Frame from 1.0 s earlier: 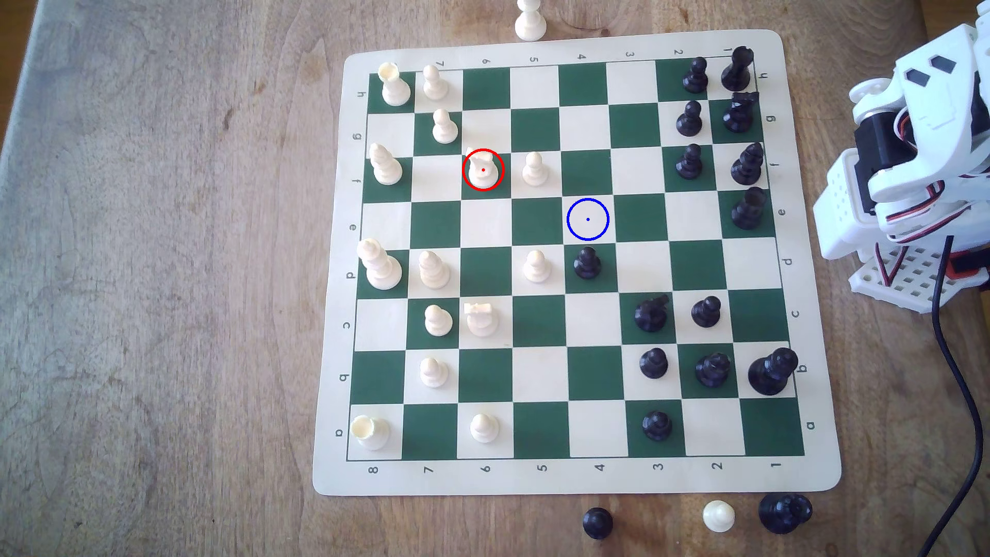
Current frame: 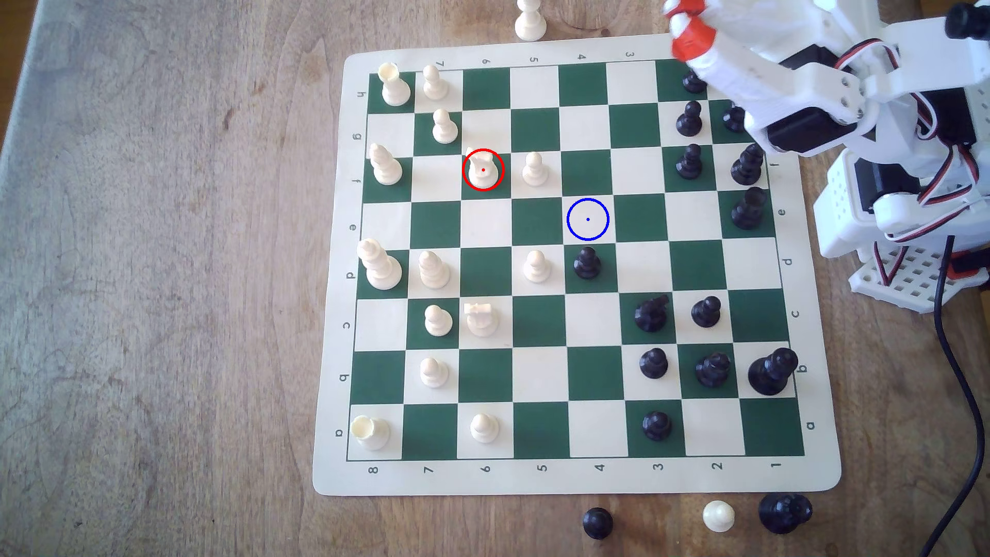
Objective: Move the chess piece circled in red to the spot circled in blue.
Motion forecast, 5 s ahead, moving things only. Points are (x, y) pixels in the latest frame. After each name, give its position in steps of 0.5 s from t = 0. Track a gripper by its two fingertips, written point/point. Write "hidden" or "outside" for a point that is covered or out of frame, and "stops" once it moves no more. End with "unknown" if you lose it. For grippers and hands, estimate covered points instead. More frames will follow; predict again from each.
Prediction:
gripper: (646, 57)/(646, 56) (569, 158)/(569, 158) (558, 142)/(558, 133) (517, 101)/(522, 80) (481, 115)/(489, 89) (478, 128)/(487, 104) (490, 165)/(497, 141) (491, 173)/(498, 149) (478, 178)/(484, 155) (465, 176)/(470, 158) (466, 175)/(467, 171)

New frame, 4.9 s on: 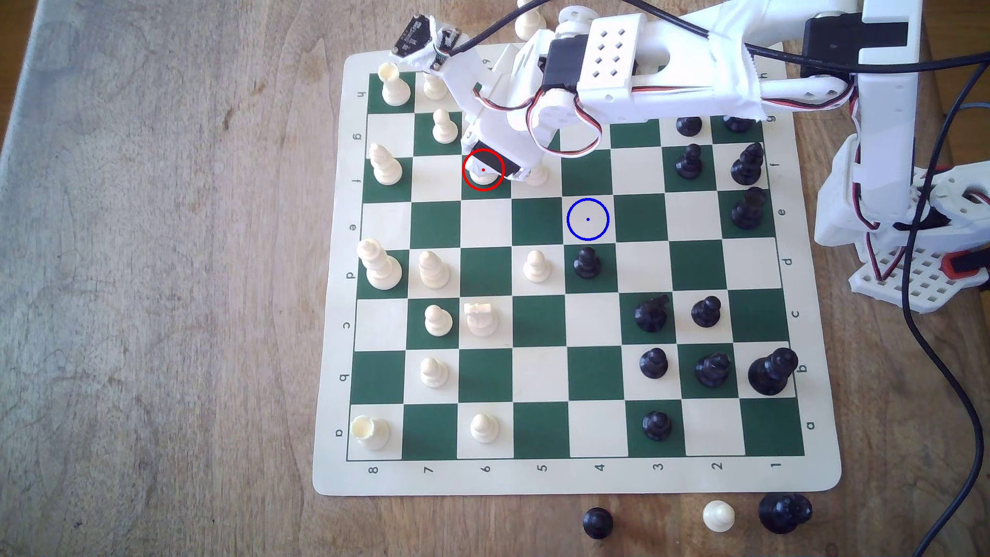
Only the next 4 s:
white chess knight: (481, 164) (494, 144) (533, 143) (579, 182) (584, 200) (586, 212) stops
gripper: (466, 175)/(467, 171) (462, 169)/(464, 166) (523, 156)/(524, 152) (568, 204)/(569, 200) (565, 216)/(565, 212) (570, 224)/(571, 220) (568, 224)/(568, 220) (574, 223)/(574, 214) (590, 225)/(590, 203)

